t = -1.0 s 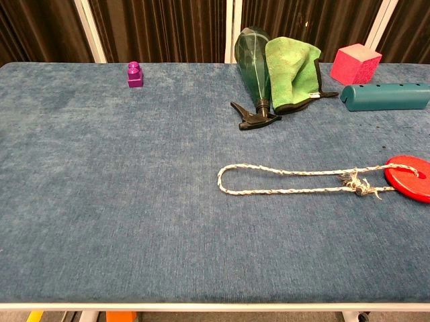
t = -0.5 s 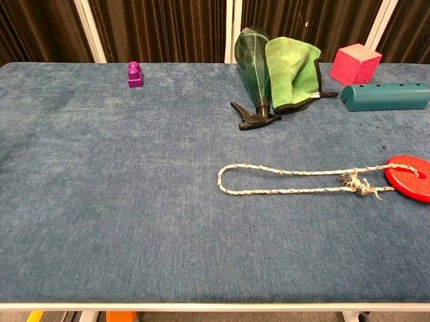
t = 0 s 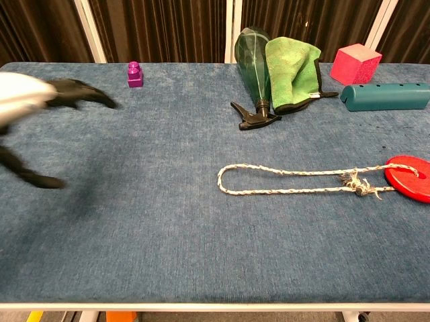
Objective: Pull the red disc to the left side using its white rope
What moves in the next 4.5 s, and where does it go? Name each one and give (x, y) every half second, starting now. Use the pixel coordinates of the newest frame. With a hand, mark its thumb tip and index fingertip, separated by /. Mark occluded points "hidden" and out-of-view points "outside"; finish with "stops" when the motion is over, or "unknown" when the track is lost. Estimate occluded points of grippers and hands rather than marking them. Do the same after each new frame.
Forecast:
red disc: (415, 178) (415, 178) (415, 178) (380, 181) (344, 183) (269, 182) (67, 162) (12, 156) stops
white rope loop: (318, 180) (318, 180) (318, 180) (279, 184) (243, 178) (165, 151) (37, 146) (5, 150) (5, 150) (6, 156)
white and black robot hand: (63, 184)/(116, 106) (166, 211)/(224, 148) (188, 228)/(245, 174) (167, 221)/(227, 171) (135, 201)/(189, 159) (74, 141)/(91, 112) outside outside (0, 86)/(17, 75) outside

